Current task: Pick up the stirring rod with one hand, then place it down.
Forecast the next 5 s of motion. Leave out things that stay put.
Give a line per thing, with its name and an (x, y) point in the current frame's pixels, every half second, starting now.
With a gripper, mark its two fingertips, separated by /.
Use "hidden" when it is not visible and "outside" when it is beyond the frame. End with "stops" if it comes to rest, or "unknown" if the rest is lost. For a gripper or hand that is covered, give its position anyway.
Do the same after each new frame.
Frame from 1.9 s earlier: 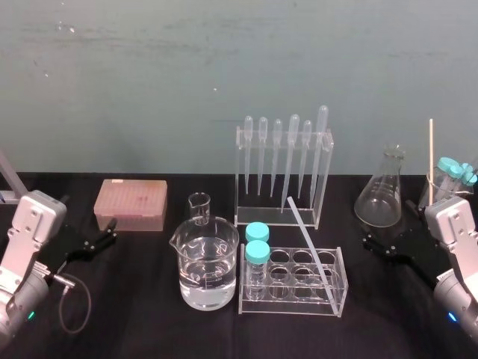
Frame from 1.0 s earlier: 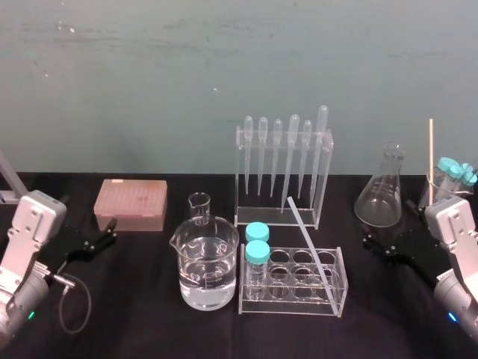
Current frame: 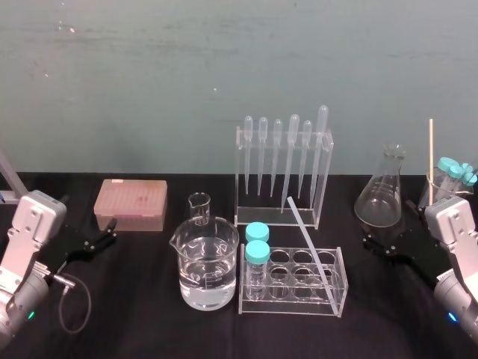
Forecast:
translucent white stirring rod: (313, 256) (313, 256) (313, 256) (313, 256) (313, 256) (313, 256) (315, 255) (318, 254) (319, 215) (331, 180) (337, 187)
robot's right gripper: (363, 224)/(404, 203) (362, 220)/(403, 199) (319, 203)/(359, 170) (286, 216)/(316, 189) (276, 225)/(302, 204) (277, 224)/(301, 204) (284, 218)/(295, 209) (291, 215)/(293, 214) (297, 181)/(299, 180) (319, 132)/(322, 130) (322, 149)/(325, 146)

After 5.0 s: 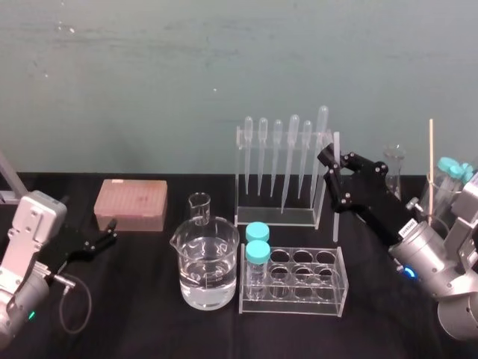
translucent white stirring rod: (337, 187) (336, 185) (336, 185) (335, 185) (335, 185) (335, 185) (335, 185) (335, 185) (332, 190) (327, 202) (321, 214)
robot's right gripper: (322, 149)/(325, 146) (321, 148)/(324, 145) (321, 147)/(324, 144) (320, 147)/(324, 144) (320, 147)/(324, 144) (320, 147)/(324, 144) (320, 147)/(324, 144) (320, 147)/(324, 144) (315, 151)/(318, 149) (309, 166)/(312, 163) (299, 178)/(302, 175)

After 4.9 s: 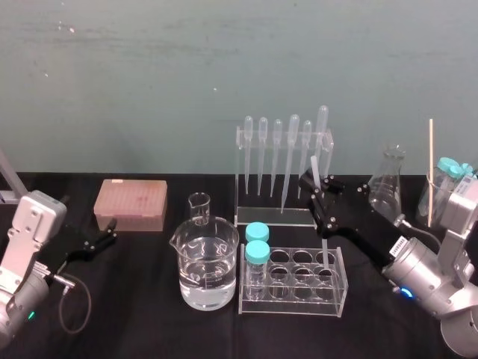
translucent white stirring rod: (321, 212) (320, 219) (317, 230) (314, 242) (312, 251) (313, 255) stops
robot's right gripper: (300, 175)/(303, 172) (299, 181)/(302, 178) (292, 194)/(295, 192) (285, 209)/(288, 207) (284, 209)/(288, 205) (276, 213)/(292, 197) (271, 215)/(299, 187) (316, 147)/(354, 124) (354, 181)/(394, 172) stops

